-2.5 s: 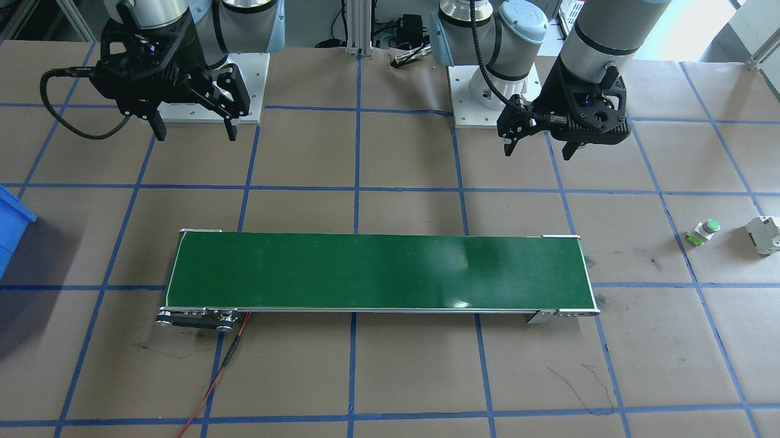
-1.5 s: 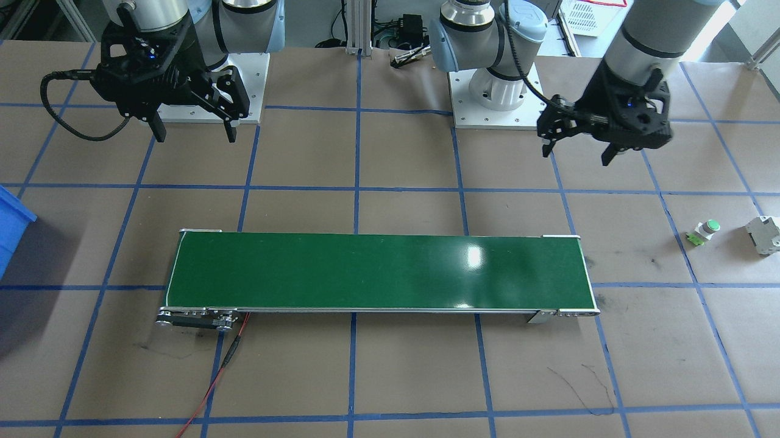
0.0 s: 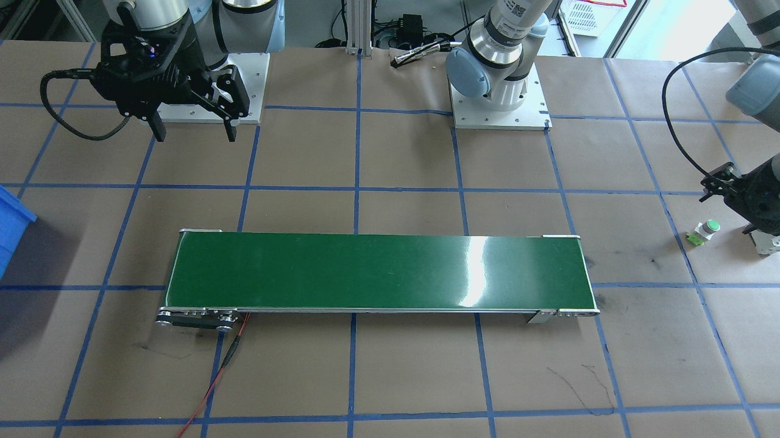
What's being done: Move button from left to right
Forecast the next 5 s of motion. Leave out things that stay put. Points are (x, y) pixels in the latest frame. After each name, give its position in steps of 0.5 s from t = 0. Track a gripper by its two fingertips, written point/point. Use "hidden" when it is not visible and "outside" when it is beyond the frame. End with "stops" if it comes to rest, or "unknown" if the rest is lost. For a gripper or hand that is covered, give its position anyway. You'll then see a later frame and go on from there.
green push button with white base: (703, 232) (703, 232) (703, 232) (703, 232) (703, 232) (705, 224) (706, 216) (686, 214) (624, 224) (569, 236) (571, 258)
robot's left gripper: (749, 230)/(708, 201) (747, 240)/(709, 212) (736, 245)/(701, 217) (729, 250)/(695, 223) (708, 243)/(701, 237) (704, 239)/(704, 239) (716, 231)/(716, 231) (696, 208)/(696, 208) (625, 221)/(625, 221) (567, 239)/(567, 239) (571, 265)/(571, 265)
robot's right gripper: (231, 138)/(165, 138) (231, 138)/(165, 138) (231, 138)/(165, 138) (231, 138)/(165, 138) (231, 138)/(166, 138) (231, 138)/(166, 138) (231, 138)/(166, 138) (231, 138)/(165, 138) (232, 144)/(167, 144) (235, 161)/(170, 162) (236, 197)/(172, 197)

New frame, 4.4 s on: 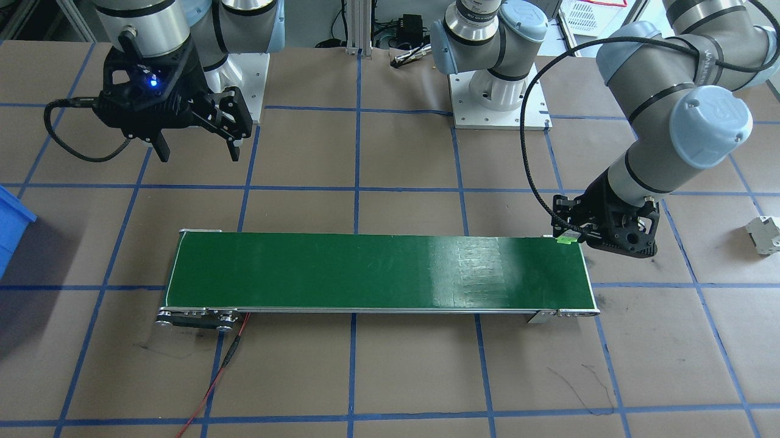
green push button with white base: (569, 234) (571, 256) (573, 277) hidden hidden hidden (534, 286) (506, 285) (478, 285) (451, 285) (422, 284)
robot's left gripper: (569, 237)/(569, 237) (570, 263)/(570, 263) (576, 283)/(576, 283) (572, 286)/(572, 286) (576, 287)/(564, 285) (595, 289)/(548, 280) (601, 260)/(552, 255) (601, 196)/(546, 192) (596, 171)/(541, 168) (576, 166)/(519, 159) (566, 165)/(509, 157)
robot's right gripper: (235, 157)/(169, 158) (236, 193)/(173, 193) (233, 233)/(172, 231) (240, 257)/(184, 256) (239, 262)/(183, 261) (239, 263)/(183, 261) (239, 263)/(183, 261) (241, 271)/(186, 270) (252, 277)/(202, 278) (248, 279)/(202, 277) (245, 283)/(200, 278)

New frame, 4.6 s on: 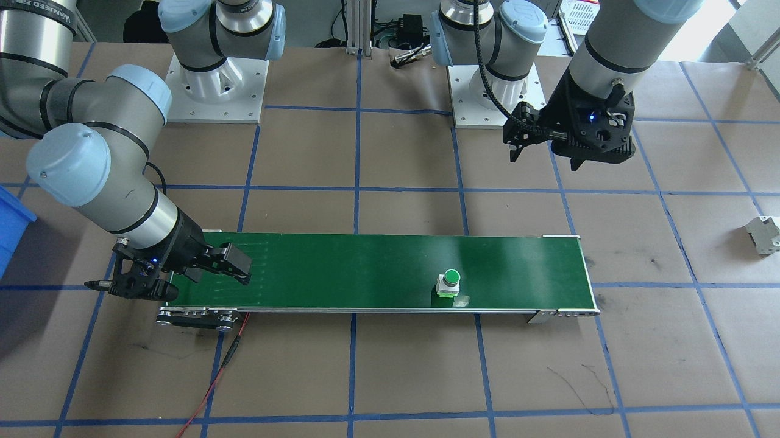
green push button with white base: (447, 285) (418, 284) (388, 284) (359, 283) (332, 283) (304, 283) (276, 283) (248, 282) (198, 279) (108, 271) hidden
robot's right gripper: (248, 280)/(202, 277) (245, 283)/(199, 278) (246, 283)/(200, 278) (250, 282)/(205, 277) (272, 276)/(227, 275) (283, 281)/(239, 282) (287, 283)/(245, 283) (257, 289)/(250, 289) (219, 280)/(219, 280) (125, 276)/(125, 276) outside

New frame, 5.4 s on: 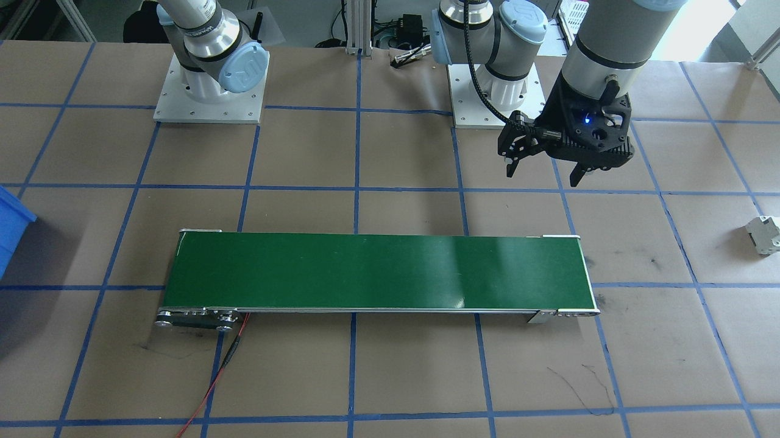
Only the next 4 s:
robot's right gripper: outside outside outside outside outside outside (74, 162)/(2, 167) (213, 155)/(148, 157) (248, 150)/(184, 152)

